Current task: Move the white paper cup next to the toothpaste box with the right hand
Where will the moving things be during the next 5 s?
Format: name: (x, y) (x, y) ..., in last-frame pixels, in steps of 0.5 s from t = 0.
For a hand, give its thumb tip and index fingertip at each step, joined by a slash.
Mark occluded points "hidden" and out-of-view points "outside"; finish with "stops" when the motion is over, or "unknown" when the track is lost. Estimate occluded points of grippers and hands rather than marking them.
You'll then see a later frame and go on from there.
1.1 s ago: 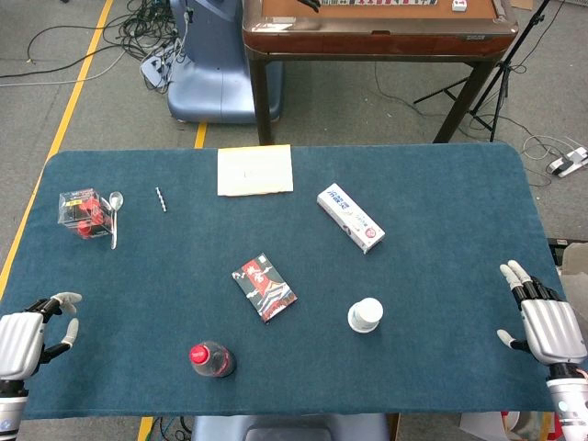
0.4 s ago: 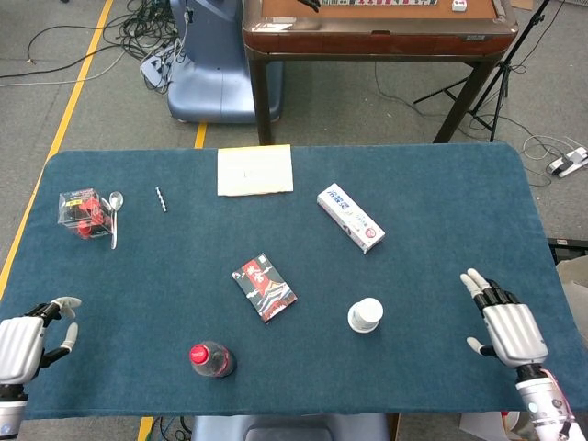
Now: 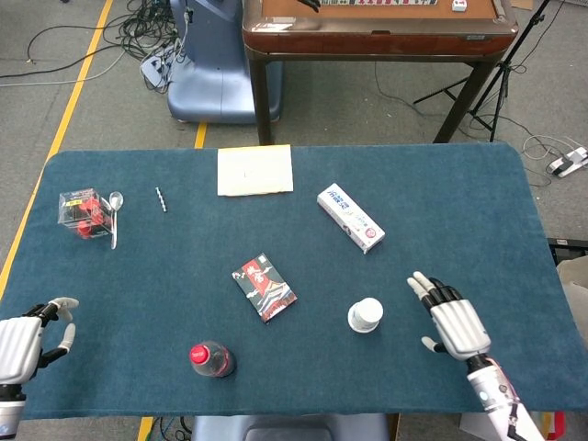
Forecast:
white paper cup: (366, 315) (366, 315) (363, 314) (354, 303) (343, 293) (337, 282) (330, 268) (324, 259) (319, 253) stops
left robot hand: (72, 325)/(77, 303) (65, 323)/(70, 301) (63, 323)/(68, 302) stops
right robot hand: (424, 339)/(409, 279) (379, 332)/(356, 278) (372, 327)/(350, 274) (362, 317)/(343, 265) (349, 309)/(330, 256) (343, 298)/(325, 245) (334, 285)/(319, 235) (328, 276)/(312, 225) (323, 272)/(307, 220) (338, 278)/(319, 226) (411, 299)/(392, 242)

